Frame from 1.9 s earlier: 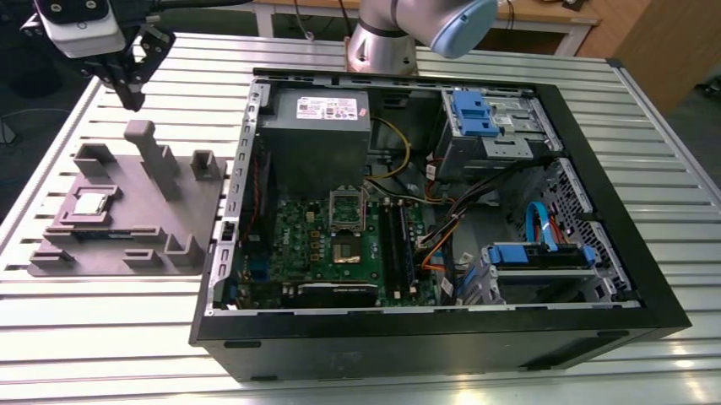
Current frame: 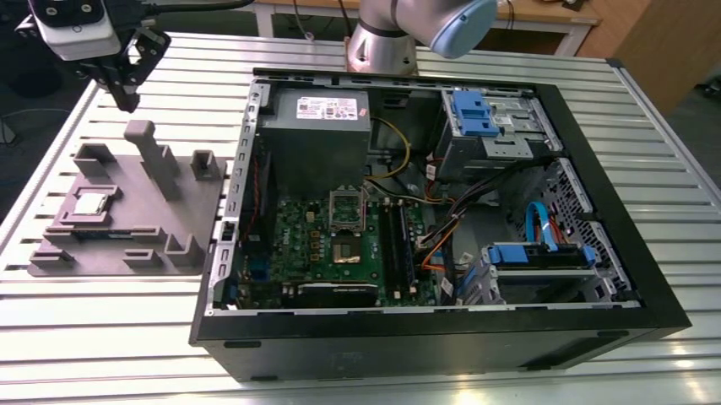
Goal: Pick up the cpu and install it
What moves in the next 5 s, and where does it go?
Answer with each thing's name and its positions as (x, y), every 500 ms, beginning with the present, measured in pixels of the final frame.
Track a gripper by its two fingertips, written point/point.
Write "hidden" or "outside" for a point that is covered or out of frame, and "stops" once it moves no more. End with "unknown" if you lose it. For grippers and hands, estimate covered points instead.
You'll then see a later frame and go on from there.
gripper: (136, 116)/(136, 116) (136, 116)/(136, 116) (136, 116)/(135, 116) (135, 116)/(135, 116) (134, 117)/(134, 117) (131, 117)/(131, 117) (128, 117)/(128, 117) (125, 117)/(125, 117) (122, 117)/(122, 117) stops

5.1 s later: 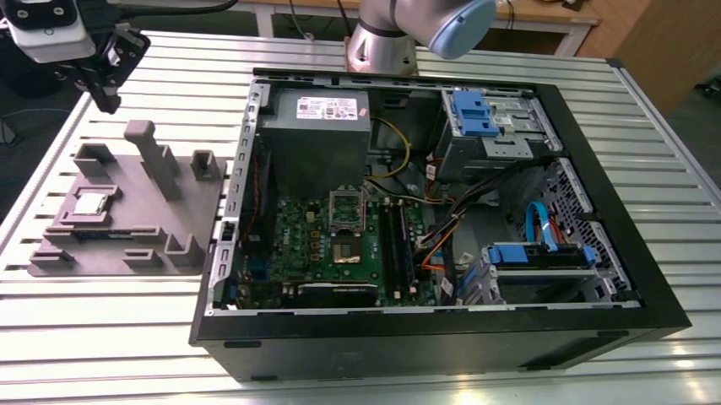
gripper: (118, 118)/(118, 118) (116, 118)/(116, 118) (116, 118)/(116, 118) (116, 118)/(116, 118) (116, 118)/(116, 118) (107, 118)/(107, 118) (94, 118)/(94, 118) (78, 118)/(78, 118) (60, 119)/(60, 118) (47, 119)/(47, 119) (46, 119)/(46, 119)

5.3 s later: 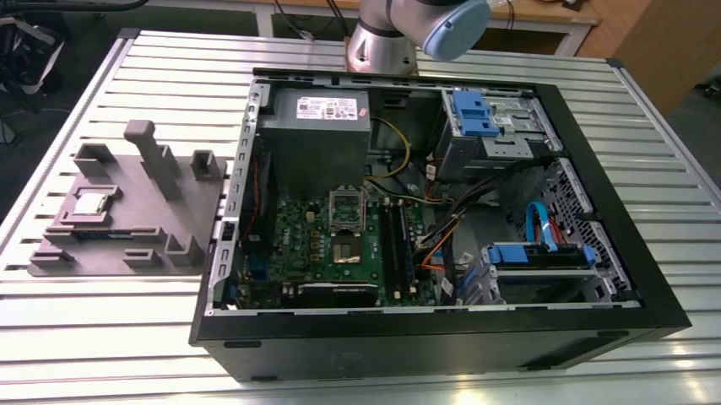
gripper: (46, 119)/(46, 119) (46, 119)/(46, 119) (49, 119)/(43, 118) (60, 120)/(31, 117) (65, 119)/(24, 115) (67, 119)/(21, 115) stops

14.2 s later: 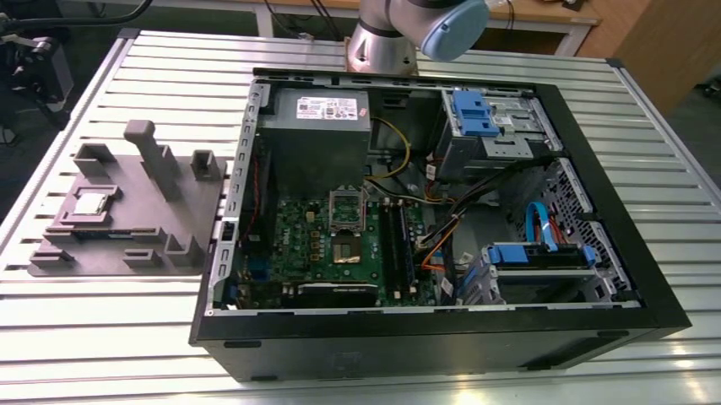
gripper: (70, 135)/(25, 136) (73, 138)/(29, 139) (75, 141)/(31, 142) (78, 145)/(35, 146) (78, 146)/(35, 147) (78, 146)/(34, 147) (77, 146)/(34, 147) (77, 146)/(34, 147) (79, 149)/(37, 150) (83, 154)/(41, 154) (85, 158)/(44, 159)

